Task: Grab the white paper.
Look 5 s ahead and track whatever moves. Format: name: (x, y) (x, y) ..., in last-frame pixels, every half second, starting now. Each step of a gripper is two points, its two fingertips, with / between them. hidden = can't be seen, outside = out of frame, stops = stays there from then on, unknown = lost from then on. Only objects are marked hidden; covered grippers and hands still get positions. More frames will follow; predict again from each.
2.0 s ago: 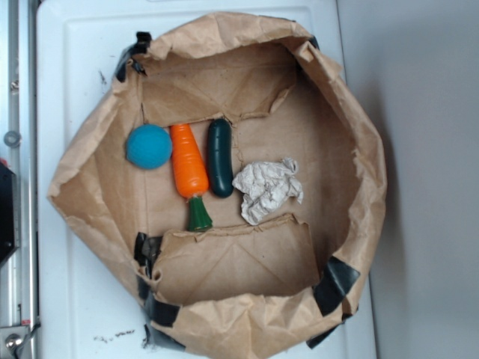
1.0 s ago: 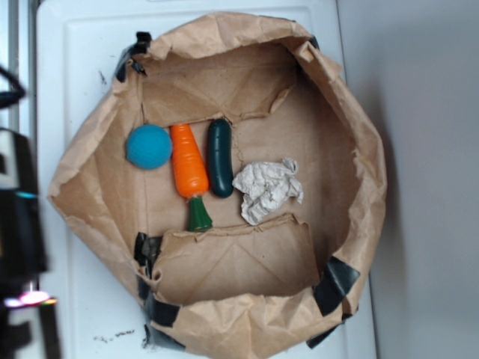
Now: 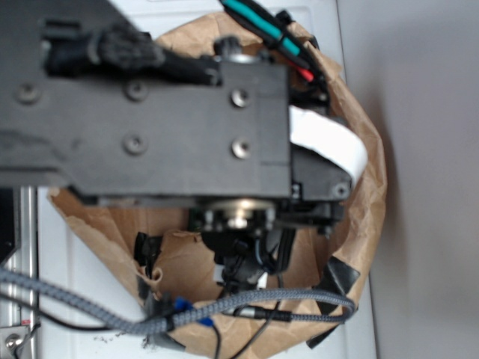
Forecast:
black robot gripper: (239, 258)/(239, 123) (232, 248)/(232, 123) (219, 224)/(221, 123) (230, 230)/(235, 139) (258, 262)/(266, 165) (275, 251)/(282, 160) (275, 232)/(277, 127) (265, 222)/(269, 119) (263, 228)/(269, 135) (281, 233)/(286, 145) (290, 236)/(294, 150)

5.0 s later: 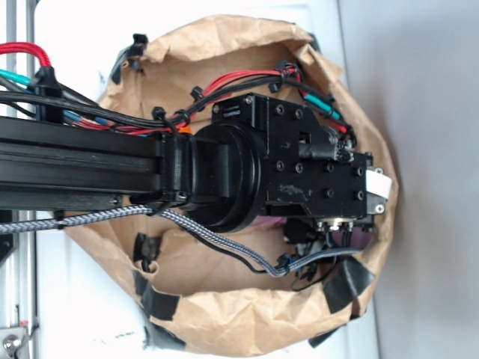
black robot gripper: (290, 236)/(294, 150) (272, 225)/(275, 122) (259, 203)/(260, 108) (249, 197)/(254, 118) (239, 209)/(258, 131) (243, 206)/(267, 120) (256, 209)/(273, 120) (250, 214)/(265, 137) (241, 200)/(253, 150) (245, 190)/(253, 158) (260, 187)/(266, 151)

